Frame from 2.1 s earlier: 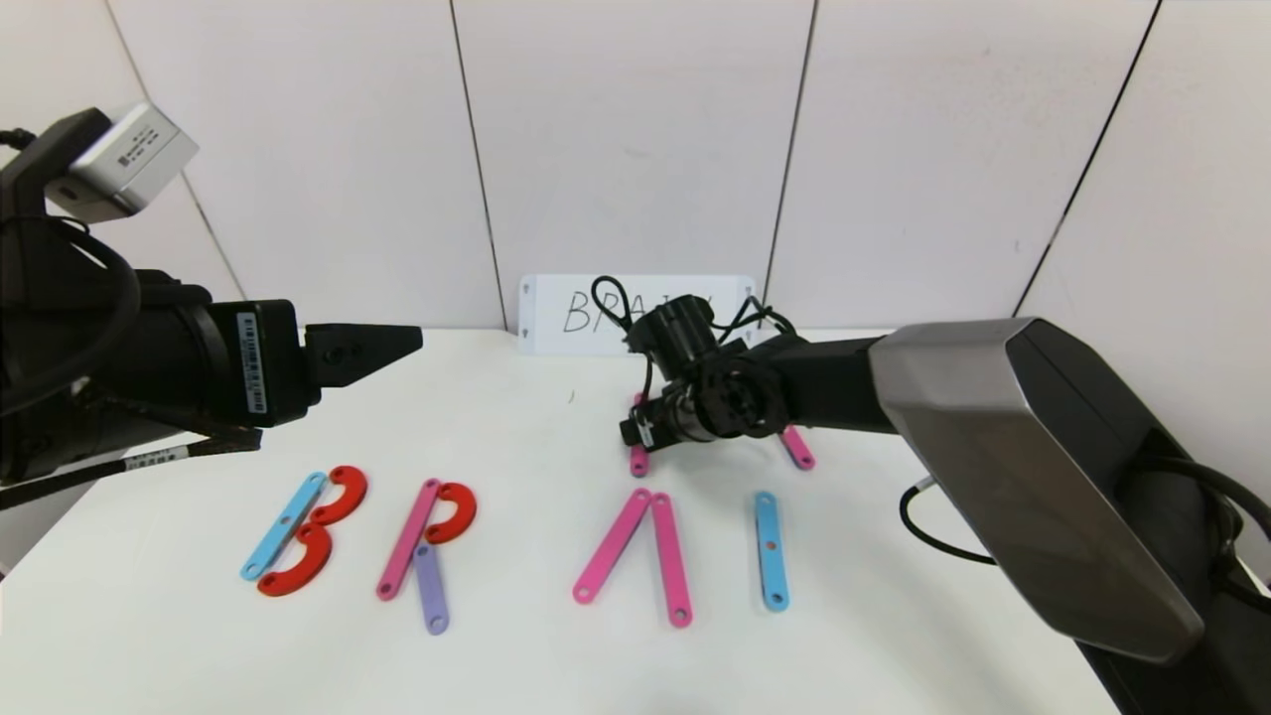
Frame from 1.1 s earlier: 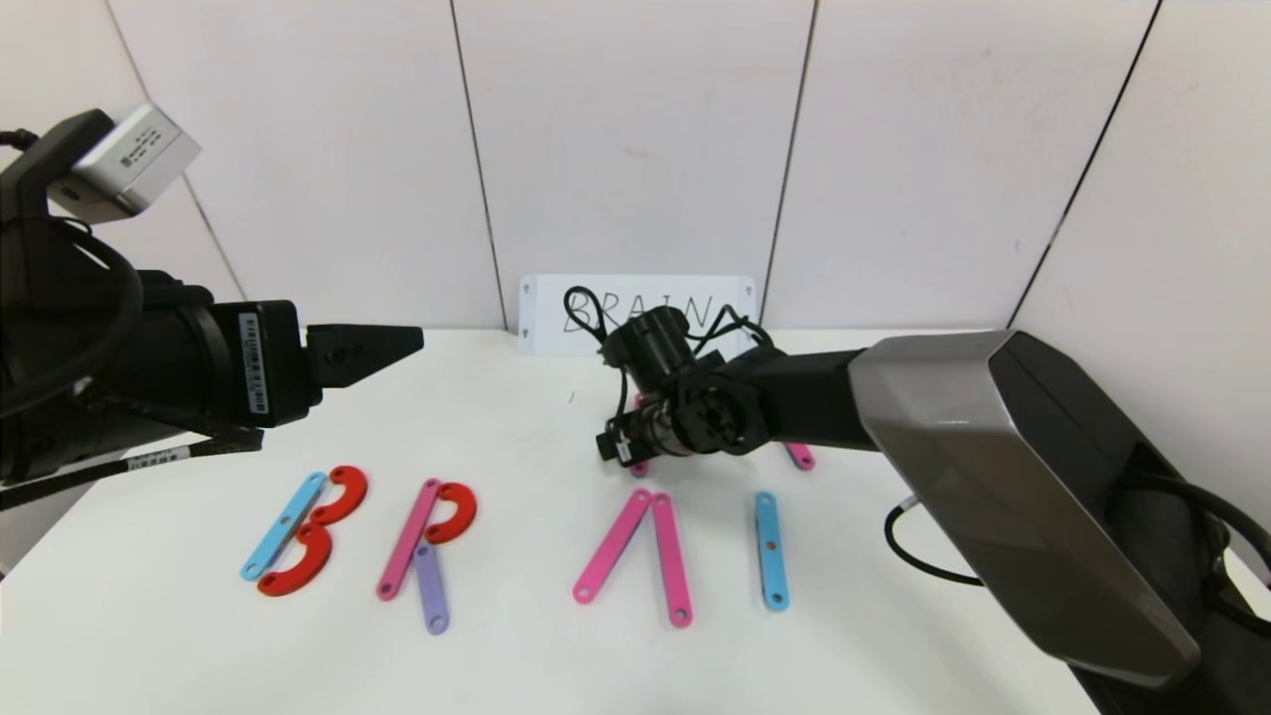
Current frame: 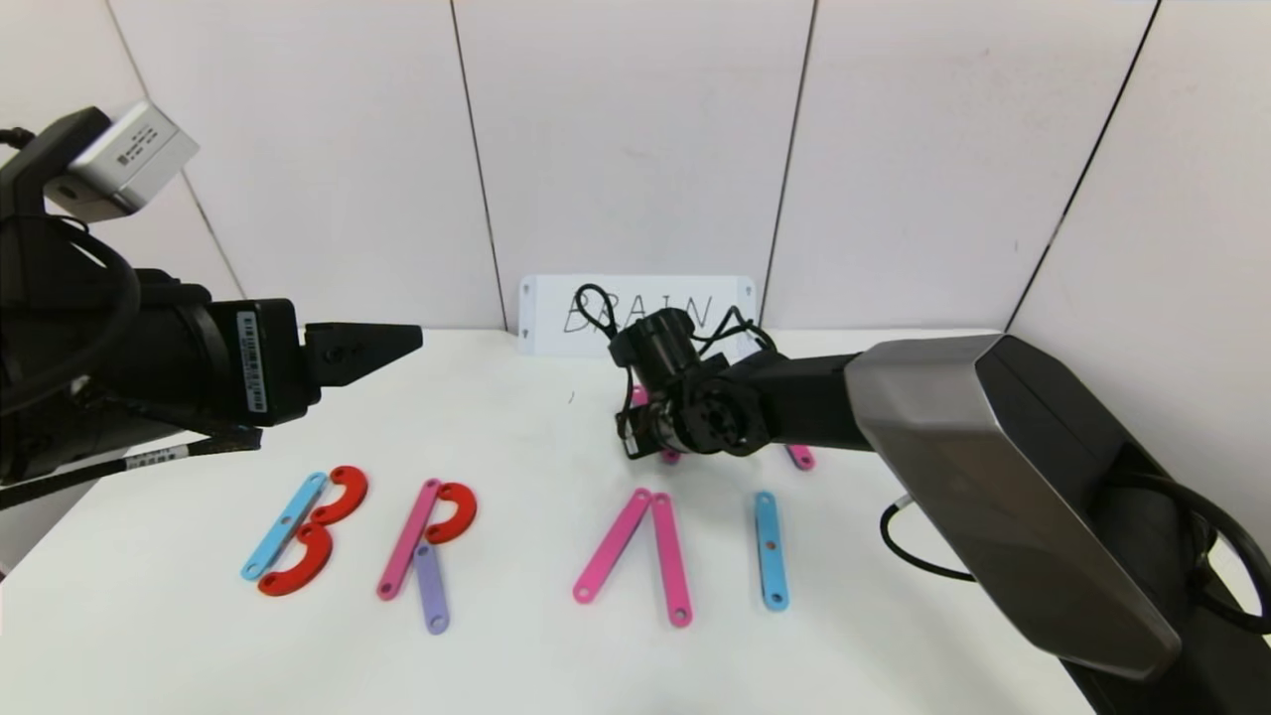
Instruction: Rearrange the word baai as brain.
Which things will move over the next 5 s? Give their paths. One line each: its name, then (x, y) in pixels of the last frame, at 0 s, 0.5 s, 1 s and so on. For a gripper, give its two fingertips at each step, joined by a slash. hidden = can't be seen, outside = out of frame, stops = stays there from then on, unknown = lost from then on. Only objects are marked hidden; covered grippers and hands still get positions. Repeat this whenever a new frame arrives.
pink plastic strip: (655, 425) (678, 401) (721, 343) (806, 350) (854, 398) (865, 473) (868, 527) (860, 548) (853, 554) stops
robot's right gripper: (654, 423)/(665, 419) (673, 402)/(684, 399) (710, 343)/(721, 341) (797, 319)/(812, 318) (915, 414)/(933, 414) (906, 488)/(924, 488) (855, 527)/(871, 528) (858, 544)/(874, 545) (851, 547)/(867, 547) (841, 542)/(856, 542) (839, 544)/(859, 544)

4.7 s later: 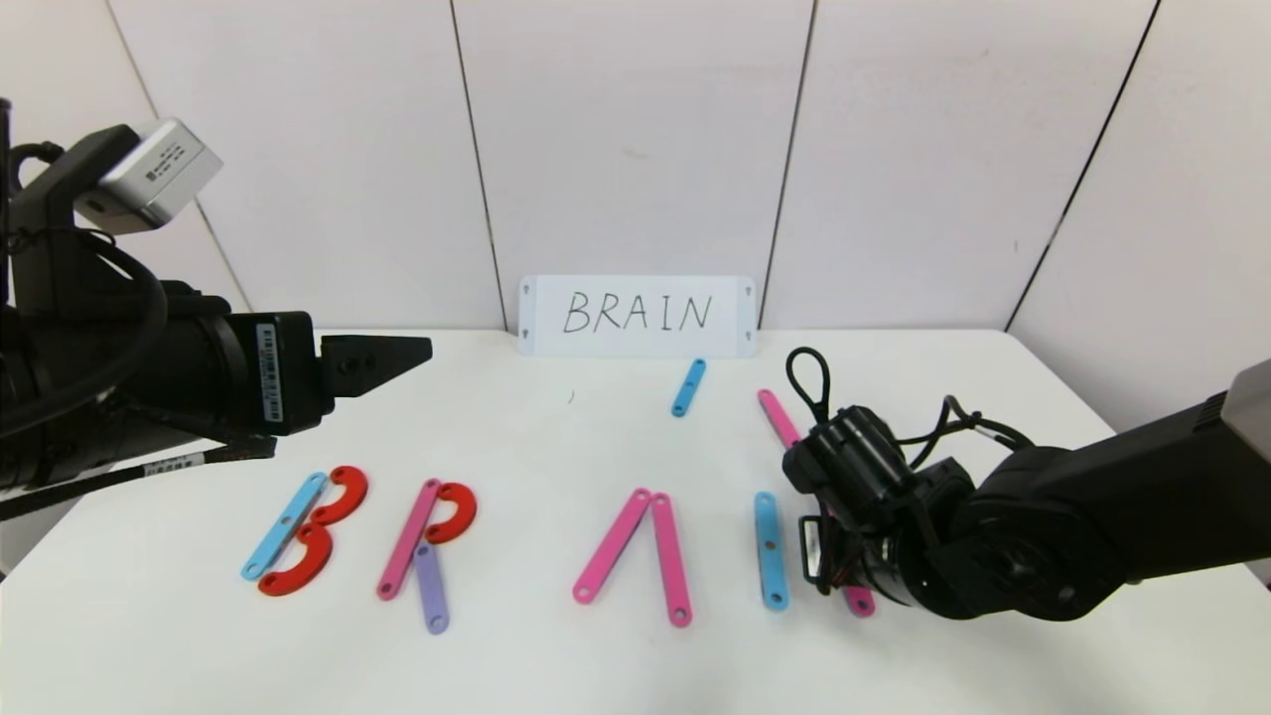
robot's left gripper: (298, 348)/(419, 349) (297, 348)/(419, 349) (298, 348)/(419, 349) (300, 350)/(421, 351) (299, 350)/(420, 353) (299, 354)/(420, 359) (299, 355)/(420, 360) (302, 357)/(422, 362) (306, 359)/(426, 364) stops
robot's right gripper: (840, 542)/(856, 543) (829, 543)/(871, 544) (800, 498)/(898, 502) (762, 395)/(854, 391) (703, 360)/(783, 349) (674, 382)/(747, 369) (673, 395)/(745, 382) (690, 392)/(760, 381) (685, 395)/(755, 383) (668, 396)/(738, 385) (674, 382)/(745, 380)

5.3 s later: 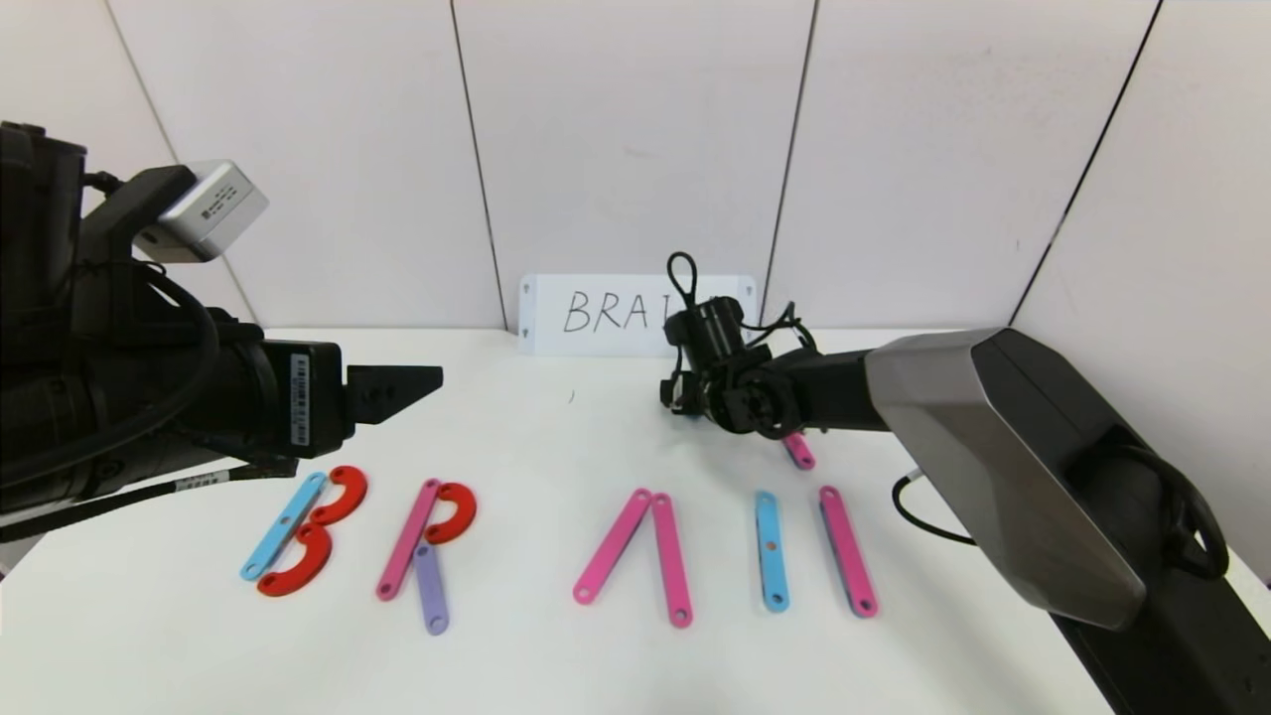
blue plastic strip: hidden hidden hidden hidden hidden hidden hidden hidden (757, 312) (852, 371) (947, 431)
robot's left gripper: (311, 367)/(430, 376) (316, 372)/(434, 382) (319, 374)/(437, 385) (319, 375)/(438, 388) (320, 377)/(438, 390) (319, 376)/(437, 390) (319, 377)/(437, 390) (319, 377)/(437, 390) (320, 375)/(438, 388) (333, 381)/(447, 394) (330, 380)/(445, 392)
robot's right gripper: (680, 384)/(749, 386) (675, 387)/(745, 388) (668, 390)/(738, 390) (668, 387)/(738, 387) (668, 385)/(738, 385) (673, 388)/(732, 388) (698, 388)/(708, 388) (707, 379)/(716, 378) (760, 312)/(771, 312) (887, 320)/(903, 319) (944, 431)/(960, 431)

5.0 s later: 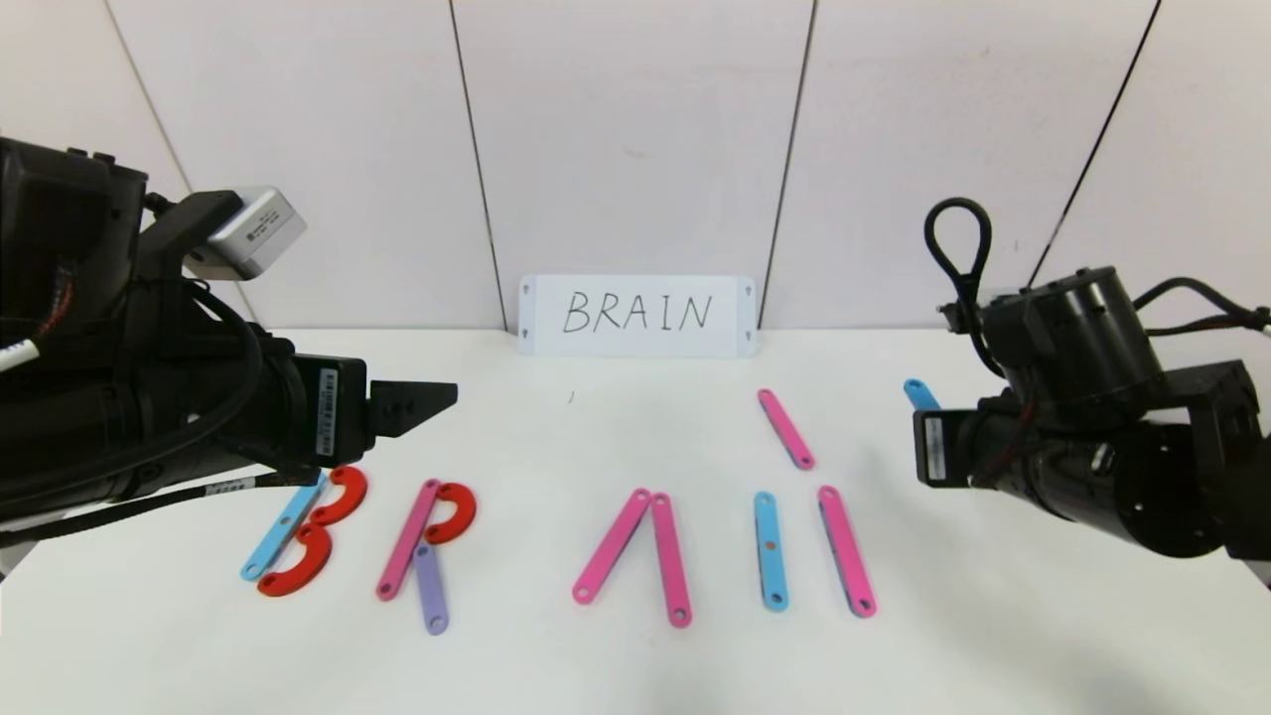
blue plastic strip: (947, 431) (905, 482) (884, 524) (895, 540) (908, 546) (916, 551) (904, 551) (896, 551) stops
robot's right gripper: (944, 431)/(960, 431) (905, 473)/(920, 473) (877, 521)/(890, 520) (913, 545)/(927, 543) (920, 557)/(932, 554) (931, 560)/(943, 557) (910, 551)/(921, 548) (906, 562)/(918, 559) (895, 557)/(907, 553) (896, 555)/(912, 551) (871, 560)/(940, 538)

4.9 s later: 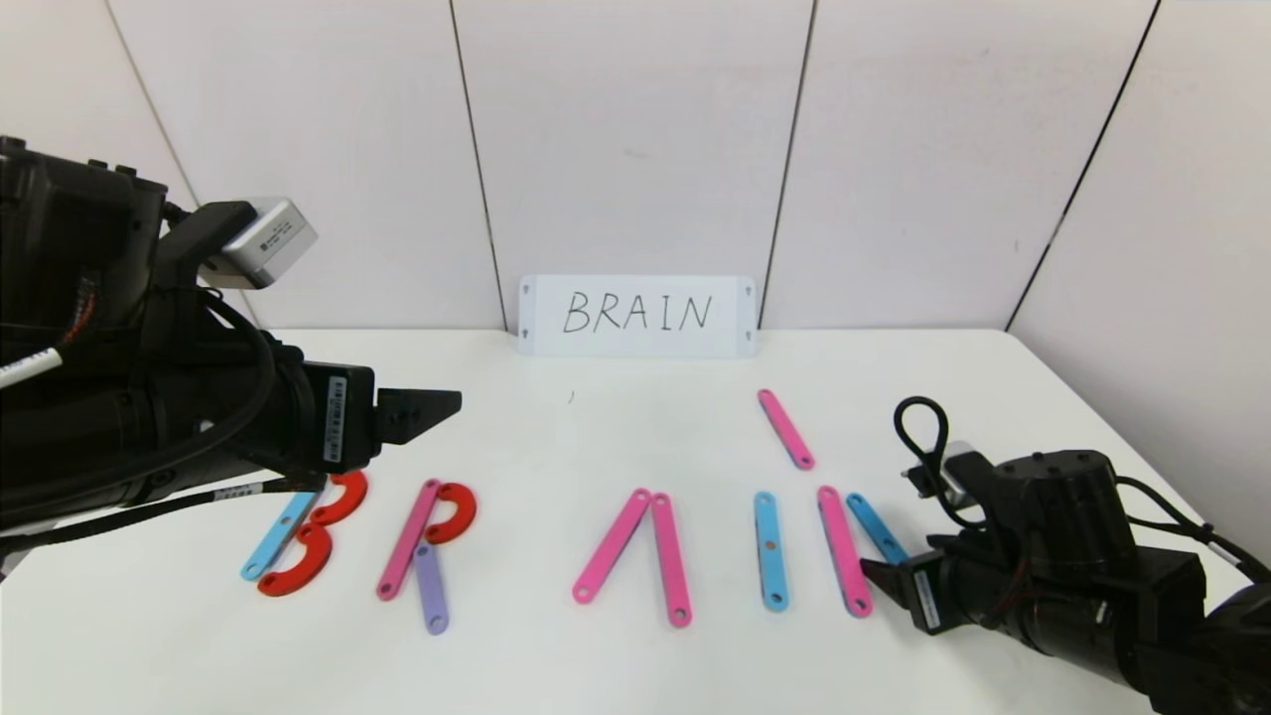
robot's right gripper: (874, 561)/(936, 541) (886, 535)/(975, 509) (864, 522)/(950, 494) (843, 524)/(925, 497) (830, 524)/(910, 498) (838, 498)/(922, 474) (871, 484)/(959, 466) (877, 493)/(965, 475) (878, 503)/(966, 485) (875, 504)/(962, 486) (867, 499)/(953, 481)

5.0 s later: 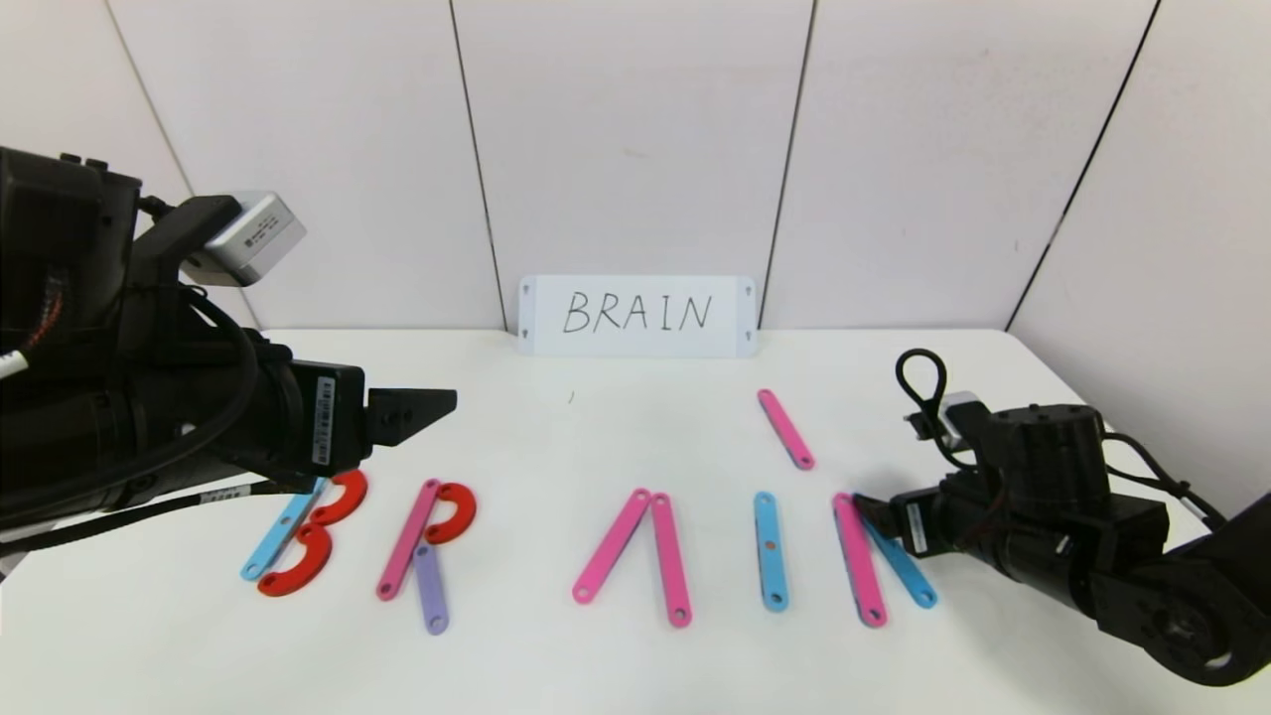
pink plastic strip: (786, 429) (786, 429) (786, 429) (786, 429) (786, 429) (786, 429) (786, 428) (803, 428) (858, 430) (912, 432) (945, 433)
robot's left gripper: (329, 383)/(444, 399) (330, 384)/(445, 399) (330, 385)/(445, 401) (333, 388)/(447, 404) (342, 394)/(455, 410) (348, 399)/(460, 416) stops
robot's right gripper: (867, 499)/(953, 481) (865, 500)/(950, 482) (852, 445)/(937, 425) (802, 428)/(877, 404) (773, 429)/(841, 405) (767, 429)/(831, 407) (779, 428)/(800, 421) (783, 428)/(793, 424) (813, 396)/(823, 393) (902, 377)/(915, 374) (951, 462)/(965, 458)

